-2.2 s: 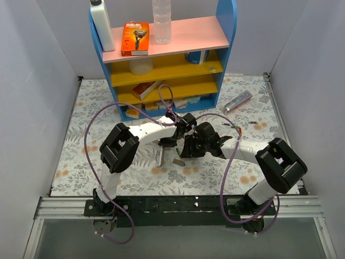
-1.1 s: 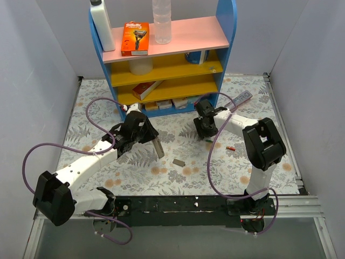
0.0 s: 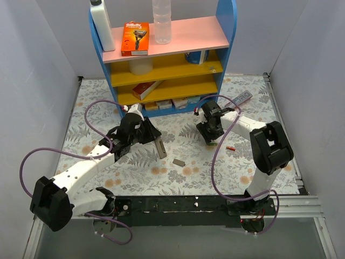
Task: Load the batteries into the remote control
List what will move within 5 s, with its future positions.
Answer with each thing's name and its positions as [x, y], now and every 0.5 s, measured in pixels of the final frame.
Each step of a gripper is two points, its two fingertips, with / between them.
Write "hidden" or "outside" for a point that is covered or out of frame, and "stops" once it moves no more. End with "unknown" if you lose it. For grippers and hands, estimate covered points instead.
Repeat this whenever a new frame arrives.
grey remote control: [160, 145] [162, 142] [163, 141] [164, 140] [165, 141] [165, 139] [164, 136] stops
green battery: [212, 144] [213, 144] [213, 144] [213, 145] hidden hidden [168, 136] [167, 139] hidden hidden hidden
robot's left gripper: [156, 134]/[160, 133] [159, 132]/[162, 131] [159, 131]/[162, 131] [160, 129]/[163, 129] [162, 132]/[165, 132] [163, 128]/[165, 128] [161, 125]/[164, 125] stops
robot's right gripper: [207, 143]/[214, 139] [209, 144]/[214, 139] [209, 146]/[213, 141] [210, 144]/[210, 144] [200, 137]/[200, 137] [174, 130]/[174, 130] [167, 127]/[167, 127] [165, 132]/[165, 132] stops

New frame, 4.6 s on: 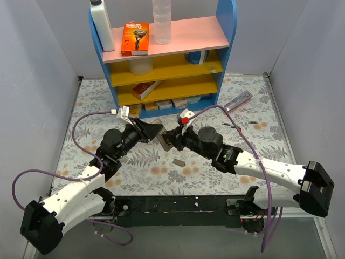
grey remote control: [163, 135] [163, 135] [163, 136] [164, 136] [165, 136] [167, 138] [168, 140] [169, 142] stops
robot's left gripper: [160, 125]/[162, 124] [160, 125]/[162, 125] [161, 126]/[163, 125] [161, 125]/[164, 125] [162, 126]/[165, 126] [165, 128]/[167, 127] [168, 129]/[171, 129] [170, 131]/[172, 132] stops
robot's right gripper: [165, 133]/[165, 132] [165, 134]/[166, 132] [165, 134]/[167, 132] [164, 135]/[168, 132] [164, 135]/[171, 128] [174, 138]/[183, 124] [173, 149]/[175, 136] [172, 143]/[173, 138] [170, 142]/[170, 139] [169, 143]/[170, 142] [169, 144]/[169, 143]

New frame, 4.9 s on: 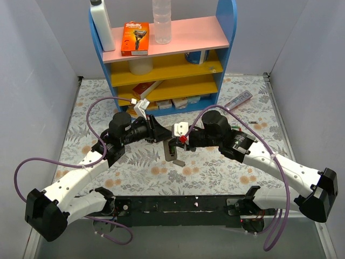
grey remote control: [170, 144] [169, 142] [169, 141] [169, 141] [169, 141] [166, 138] [162, 141] [159, 144] [159, 148] [159, 150] [159, 152]
green battery: hidden hidden [171, 144] [171, 144] [171, 144] [169, 189] [172, 207] stops
robot's left gripper: [171, 132]/[173, 132] [170, 132]/[172, 132] [168, 130]/[170, 130] [168, 130]/[170, 130] [168, 129]/[169, 129] [164, 127]/[166, 127] [159, 132]/[161, 132] [154, 134]/[157, 133] [156, 136]/[159, 136] [157, 141]/[160, 141] [157, 141]/[160, 142]
robot's right gripper: [169, 144]/[169, 143] [168, 145]/[168, 144] [167, 147]/[168, 140] [165, 151]/[165, 142] [168, 145]/[170, 138] [169, 144]/[171, 138] [174, 151]/[179, 144] [202, 146]/[213, 141] [225, 144]/[237, 144] [239, 129]/[245, 130] [239, 130]/[242, 130]

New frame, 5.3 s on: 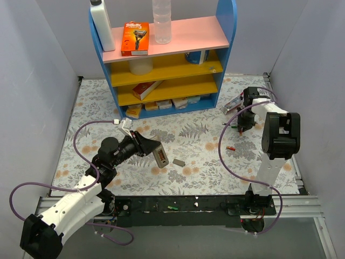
grey remote control: [159, 152] [159, 152] [160, 153] [162, 151] [164, 146] [166, 140] [165, 137] [163, 136] stops
red battery: [240, 132] [241, 131] [241, 131] [231, 132] [204, 132] [174, 132] [167, 137] [166, 139] stops
robot's left gripper: [157, 141]/[160, 142] [158, 142]/[160, 142] [158, 142]/[161, 143] [160, 140]/[162, 140] [161, 133]/[163, 133] [161, 129]/[163, 128] [160, 126]/[162, 125] stops
robot's right gripper: [240, 131]/[243, 131] [241, 130]/[244, 131] [241, 129]/[242, 129] [233, 132]/[234, 132] [190, 123]/[191, 123] [167, 130]/[167, 130] [164, 132]/[165, 131] [165, 134]/[165, 133] [164, 134]/[164, 134] stops

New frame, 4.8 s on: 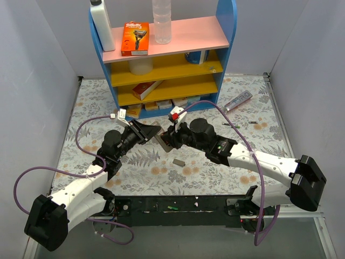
grey remote control: [162, 137] [162, 137] [162, 137] [161, 137] [162, 137] [162, 138] [162, 138] [164, 139] [166, 141] stops
red battery: [164, 139] [164, 139] [164, 139] [164, 139] [165, 140] [165, 141] [165, 141] [166, 142] [168, 144] stops
robot's left gripper: [158, 127]/[160, 126] [158, 127]/[160, 126] [158, 127]/[160, 126] [157, 128]/[159, 127] [157, 128]/[159, 127] [158, 129]/[159, 127] [158, 129]/[159, 128] [159, 128]/[161, 127] [164, 130]/[165, 130] stops
robot's right gripper: [162, 135]/[164, 133] [162, 135]/[164, 133] [162, 135]/[164, 133] [163, 136]/[164, 134] [163, 135]/[166, 133] [163, 137]/[168, 132] [164, 138]/[172, 129] [167, 141]/[173, 128] [170, 141]/[171, 131] [167, 144]/[168, 136] [166, 143]/[167, 139]

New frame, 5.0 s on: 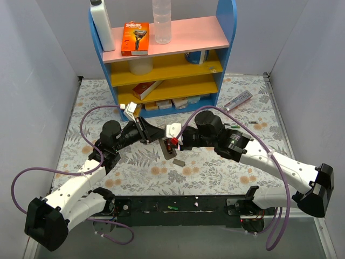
robot's right gripper: [167, 143]/[167, 138] [167, 143]/[167, 139] [167, 143]/[167, 139] [167, 143]/[167, 139] [167, 147]/[166, 135] [165, 142]/[165, 131] [164, 143]/[164, 135] stops

